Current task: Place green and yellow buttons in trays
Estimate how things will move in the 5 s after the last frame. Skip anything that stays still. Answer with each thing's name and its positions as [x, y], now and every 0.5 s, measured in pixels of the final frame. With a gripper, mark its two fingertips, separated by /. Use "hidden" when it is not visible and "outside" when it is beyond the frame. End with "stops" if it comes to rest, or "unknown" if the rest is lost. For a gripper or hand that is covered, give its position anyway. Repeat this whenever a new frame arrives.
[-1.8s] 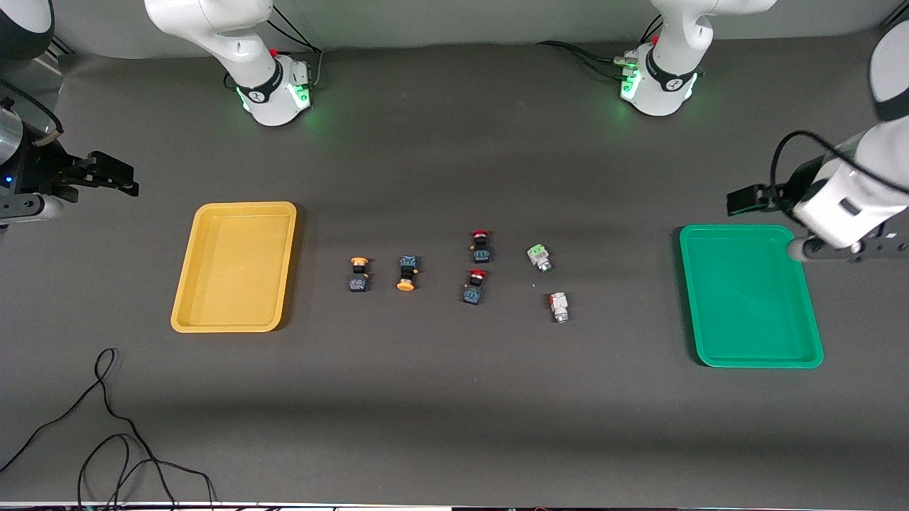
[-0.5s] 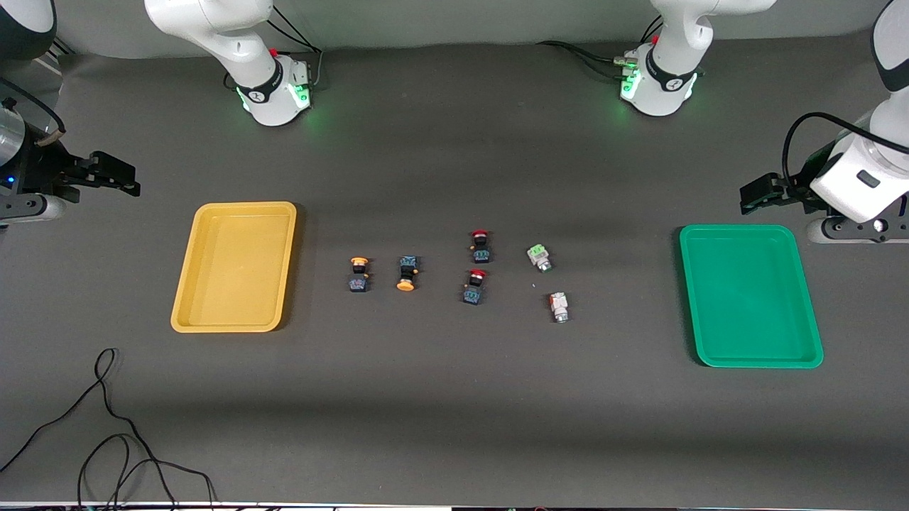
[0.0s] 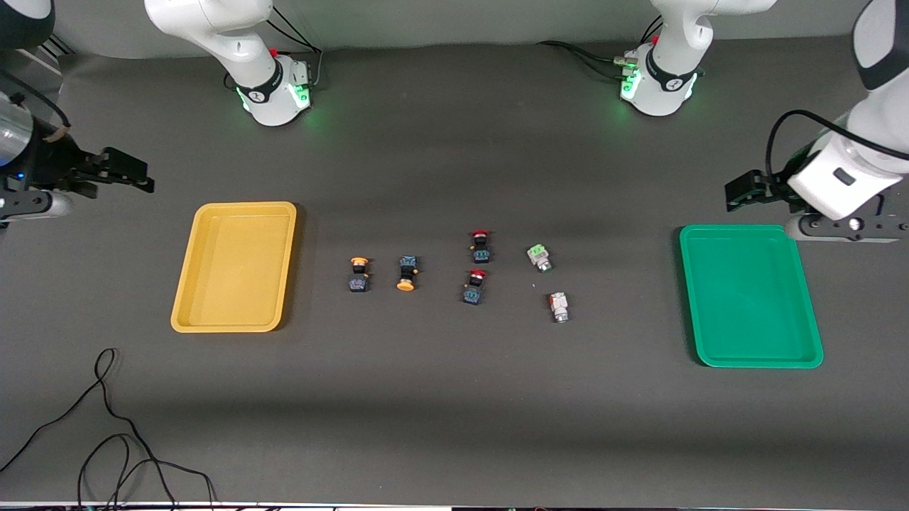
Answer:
black button with yellow cap: [359, 274] [359, 274] [359, 274] [359, 274] [359, 274] [359, 274] [358, 274] [293, 253] [220, 234] [232, 245] [246, 260]
white and green button: [538, 257] [538, 257] [538, 257] [538, 257] [538, 257] [538, 257] hidden hidden hidden [554, 203] [726, 216]
robot's left gripper: [731, 206]/[788, 207] [649, 207]/[701, 199] [549, 197]/[590, 175] [529, 205]/[564, 183] [525, 234]/[557, 214] [533, 259]/[562, 240] [527, 270]/[556, 251] [529, 269]/[544, 260] [525, 258]/[539, 249] [554, 212]/[573, 205] [717, 220]/[740, 219]
robot's right gripper: [99, 193]/[152, 188] [195, 188]/[247, 186] [278, 225]/[322, 224] [325, 253]/[363, 253] [335, 274]/[371, 274] [338, 279]/[369, 279] [345, 283]/[360, 283] [301, 259]/[318, 261] [214, 242]/[231, 242] [224, 252]/[241, 252] [236, 267]/[252, 267]

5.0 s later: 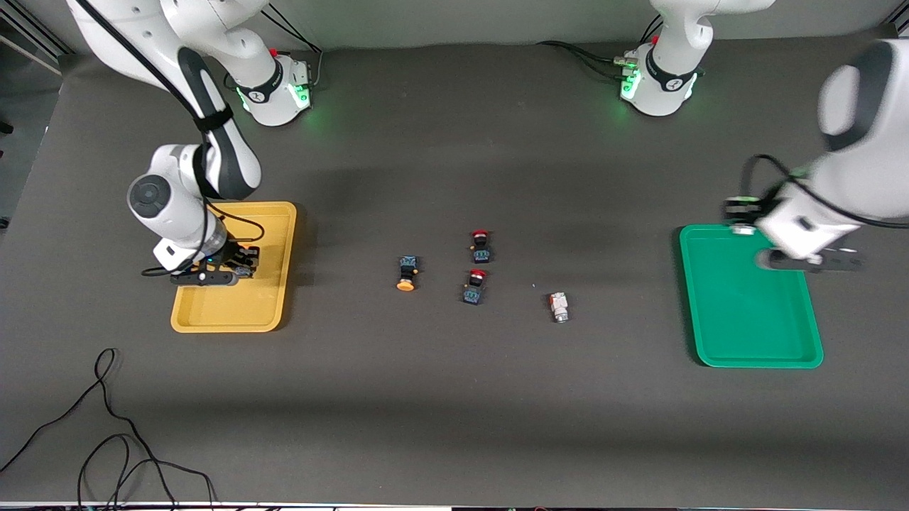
black button with yellow cap: [247, 261] [256, 264] [263, 266] stops
black and blue button with yellow cap: [408, 273] [408, 273] [408, 273] [408, 273] [408, 273] [408, 273] [408, 273] [409, 275] [379, 270] [336, 263] [293, 256]
white and green button: [741, 217] [737, 258] [732, 289] [725, 290] [718, 292] hidden [717, 292] stops
robot's left gripper: [730, 221]/[753, 221] [754, 268]/[776, 270] [719, 294]/[736, 295] [710, 298]/[738, 295] [743, 273]/[787, 270] [686, 274]/[734, 271] [583, 271]/[629, 265] [547, 277]/[589, 269] [542, 297]/[580, 290] [545, 301]/[579, 294] [556, 302]/[569, 299]
robot's right gripper: [237, 268]/[252, 268] [244, 272]/[260, 271] [255, 271]/[270, 270] [249, 271]/[283, 267] [262, 265]/[298, 264] [352, 264]/[391, 267] [387, 271]/[424, 274] [395, 279]/[427, 282] [411, 281]/[423, 283] [391, 277]/[404, 279] [294, 263]/[309, 265]

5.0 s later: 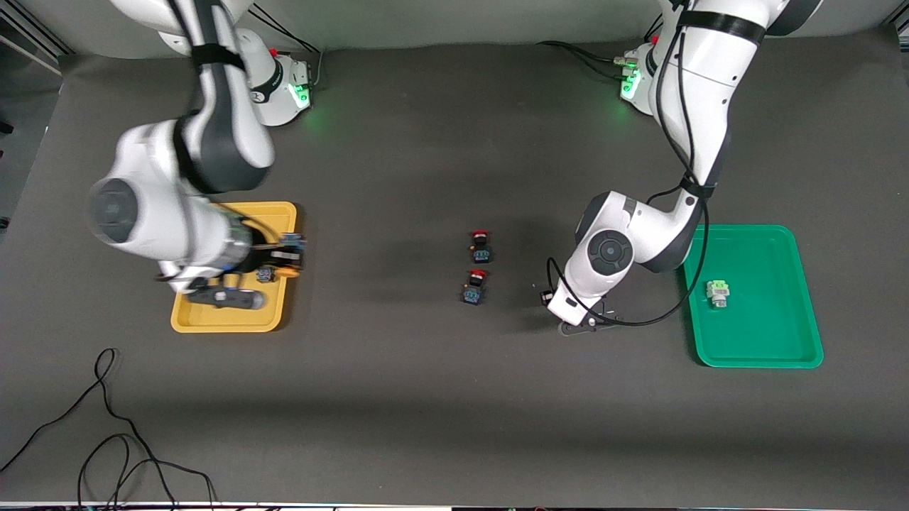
black and blue button with yellow cap: [290, 255] [258, 261] [227, 266] [230, 272] [238, 275] stops
white button with red tab: hidden hidden [760, 264] [790, 270] [791, 280] [767, 291] stops
robot's left gripper: [557, 303]/[570, 300] [577, 272]/[592, 269] [697, 247]/[715, 248] [806, 253]/[824, 255] [772, 269]/[787, 271] [757, 285]/[771, 286] [766, 289]/[806, 291] [815, 258]/[867, 261] [800, 239]/[861, 248] [758, 221]/[819, 228] [763, 215]/[825, 219]
robot's right gripper: [284, 263]/[298, 265] [209, 269]/[224, 268] [205, 278]/[218, 276] [228, 281]/[240, 279] [231, 283]/[244, 280] [226, 284]/[248, 280] [197, 286]/[231, 278] [136, 265]/[172, 256] [52, 209]/[101, 204] [114, 201]/[163, 210] [114, 216]/[161, 225]

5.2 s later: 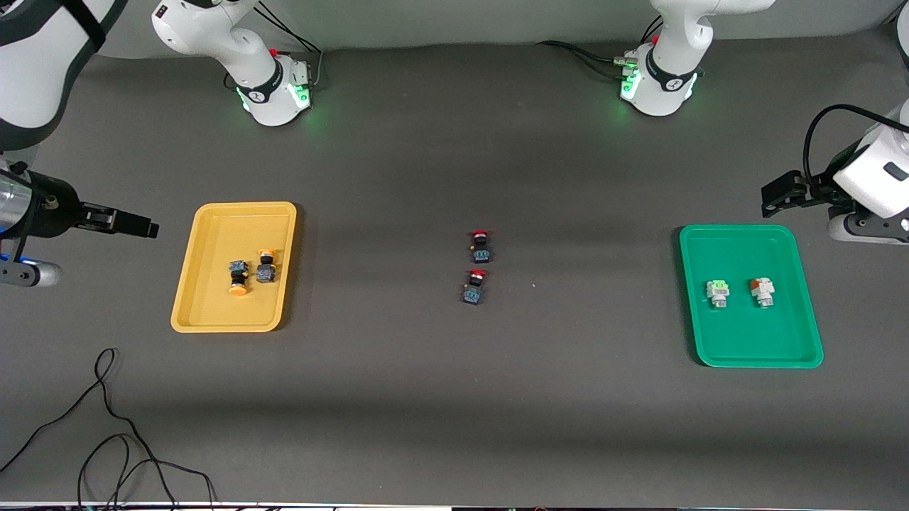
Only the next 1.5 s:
robot's right gripper: [108, 223]/[155, 231] [90, 226]/[141, 229] [61, 213]/[113, 211] [96, 200]/[147, 195]

